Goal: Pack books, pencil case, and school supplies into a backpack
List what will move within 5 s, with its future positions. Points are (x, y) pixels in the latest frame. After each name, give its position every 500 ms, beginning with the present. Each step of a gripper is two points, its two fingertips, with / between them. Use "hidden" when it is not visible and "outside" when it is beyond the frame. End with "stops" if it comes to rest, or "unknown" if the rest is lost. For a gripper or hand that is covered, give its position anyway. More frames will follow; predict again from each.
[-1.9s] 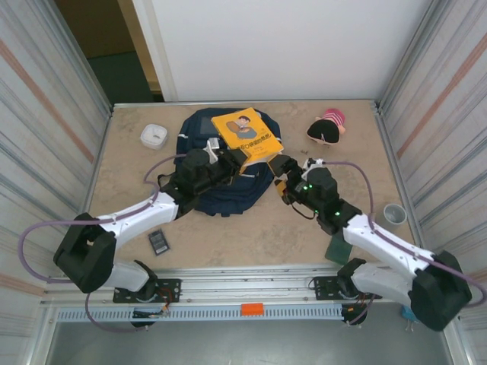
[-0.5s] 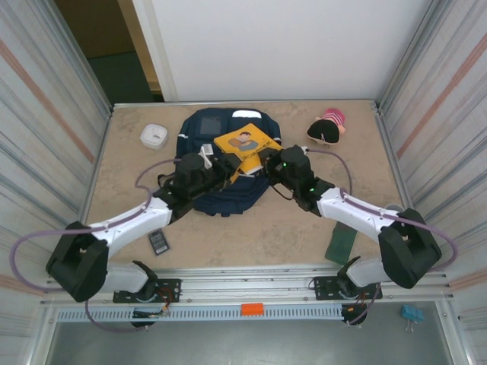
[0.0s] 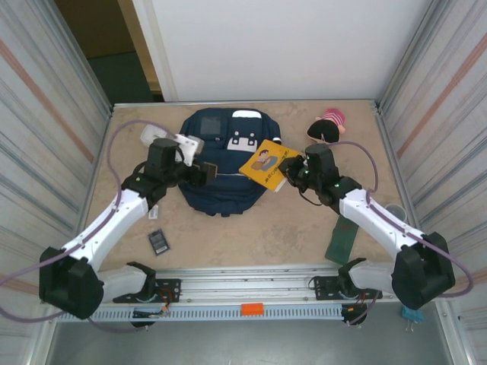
yellow book: (270, 165) (285, 168) (287, 174) (306, 171) (316, 175) (287, 187) (261, 180) hidden (238, 170) stops
navy blue backpack: (228, 161) (228, 161) (228, 160) (229, 165) (230, 175) (227, 178) (233, 177) (237, 175) (235, 176) (232, 176) (230, 178)
robot's left gripper: (197, 160)/(214, 167) (214, 163)/(220, 182) (221, 163)/(225, 184) (231, 171)/(231, 172) (236, 163)/(236, 164) (241, 150)/(242, 150) (243, 145)/(243, 145) (243, 140)/(243, 140) (238, 140)/(238, 140) (235, 143)/(235, 143) (235, 145)/(235, 145)
robot's right gripper: (280, 164)/(283, 167) (294, 168)/(297, 170) (296, 174)/(298, 176) (307, 173)/(309, 175) (331, 175)/(334, 178) (299, 191)/(301, 194) (267, 182)/(269, 185) (243, 163)/(245, 166) (253, 165)/(260, 175) (283, 169)/(298, 182) (287, 200)/(291, 203)

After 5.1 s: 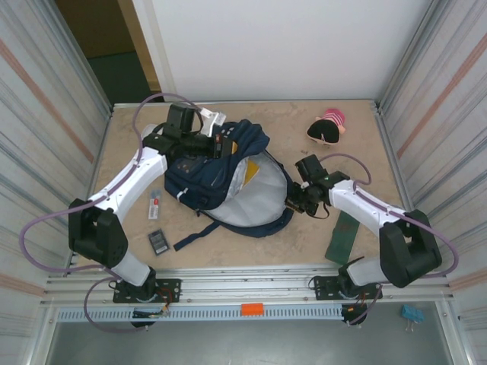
navy blue backpack: (230, 178) (232, 179) (232, 179) (232, 179) (231, 179) (231, 176) (233, 159) (234, 154) (233, 154) (232, 155) (230, 157)
robot's left gripper: (236, 147)/(236, 147) (251, 165)/(252, 166) (229, 153)/(240, 161) (188, 169)/(202, 168) (177, 187)/(190, 181) (178, 197)/(191, 190) (181, 193)/(193, 189) (189, 197)/(202, 199) (199, 190)/(209, 192) (210, 188)/(211, 188) (220, 195)/(221, 196)
robot's right gripper: (288, 204)/(290, 205) (277, 211)/(280, 214) (283, 189)/(298, 192) (251, 205)/(262, 189) (241, 233)/(242, 212) (244, 222)/(244, 221) (255, 178)/(255, 177) (259, 170)/(259, 169) (259, 168)/(259, 167) (261, 167)/(261, 166) (251, 179)/(252, 178)

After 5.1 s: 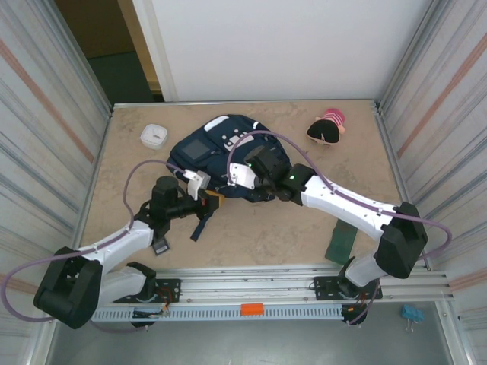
navy blue backpack: (230, 158) (227, 162) (226, 165) (225, 168) (226, 169) (227, 169) (227, 169) (229, 169) stops
robot's left gripper: (223, 197)/(224, 197) (230, 202)/(230, 202) (228, 205)/(228, 205) (231, 215)/(232, 215) (243, 223)/(245, 224) (224, 195)/(234, 210) (216, 198)/(218, 217) (224, 210)/(224, 210) (232, 211)/(232, 211) stops
robot's right gripper: (248, 180)/(248, 179) (238, 192)/(246, 181) (270, 191)/(283, 199) (266, 198)/(271, 201) (264, 199)/(268, 202) (275, 186)/(285, 190) (274, 190)/(285, 193) (269, 190)/(280, 192) (240, 195)/(253, 193) (240, 201)/(249, 198) (255, 192)/(257, 192)

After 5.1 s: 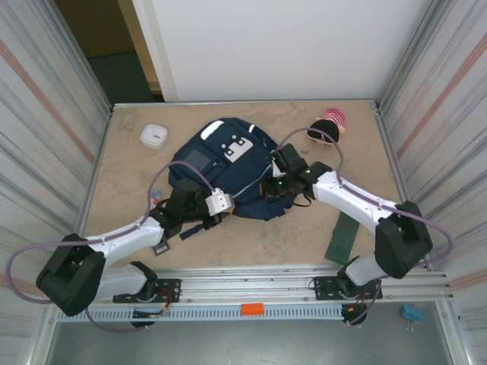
robot's left gripper: (232, 207)/(232, 207) (231, 201)/(233, 206) (206, 196)/(220, 192) (206, 219)/(212, 211) (194, 193)/(194, 192) (192, 192)/(196, 181) (204, 214)/(208, 204) (195, 203)/(195, 202) (188, 206)/(191, 196) (198, 175)/(211, 176) (233, 181)/(239, 196)
robot's right gripper: (264, 189)/(265, 189) (290, 187)/(291, 187) (285, 192)/(287, 192) (278, 198)/(280, 198) (256, 205)/(257, 205) (233, 200)/(234, 200) (226, 200)/(228, 200) (245, 190)/(246, 190) (255, 184)/(256, 185) (251, 183)/(252, 183) (246, 174)/(248, 174)

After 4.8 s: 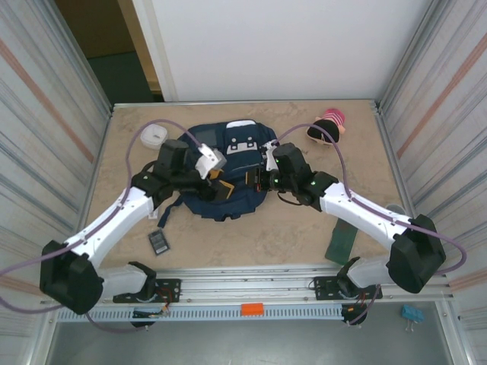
yellow book: hidden hidden hidden (233, 174) (243, 179) hidden hidden hidden hidden hidden hidden
navy blue backpack: (226, 170) (223, 171) (220, 172) (217, 173) (235, 177) (228, 175) stops
robot's left gripper: (223, 174)/(232, 188) (232, 188)/(232, 188) (214, 184)/(214, 184) (213, 180)/(213, 181) (213, 182)/(213, 183) (214, 180)/(214, 181) (214, 179)/(214, 180) (215, 177)/(215, 178) (217, 181)/(217, 182) stops
robot's right gripper: (246, 176)/(248, 176) (247, 173)/(251, 173) (261, 171)/(273, 162) (248, 161)/(248, 161) (252, 164)/(252, 163) (260, 174)/(267, 166) (235, 183)/(245, 180) (238, 179)/(238, 179) (235, 178)/(238, 176) (232, 186)/(237, 183) (235, 186)/(239, 184)

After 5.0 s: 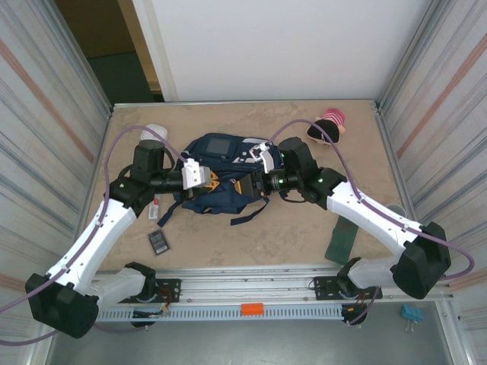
navy blue backpack: (228, 173) (228, 173) (238, 173) (234, 185) (232, 189) (231, 187) (230, 184) (228, 182) (227, 181) (225, 194) (223, 198)
robot's left gripper: (218, 181)/(218, 182) (218, 179)/(218, 180) (218, 179)/(219, 180) (213, 162)/(219, 183) (191, 174)/(208, 177) (201, 195)/(218, 196) (230, 177)/(242, 197) (251, 181)/(260, 202) (258, 190)/(259, 192) (238, 187)/(238, 188) (234, 191)/(234, 192)
robot's right gripper: (235, 186)/(239, 184) (261, 180)/(261, 180) (294, 175)/(295, 175) (298, 157)/(309, 162) (267, 192)/(278, 197) (267, 172)/(278, 178) (279, 173)/(292, 177) (286, 181)/(300, 185) (291, 180)/(304, 185) (277, 164)/(288, 166) (259, 181)/(266, 181)

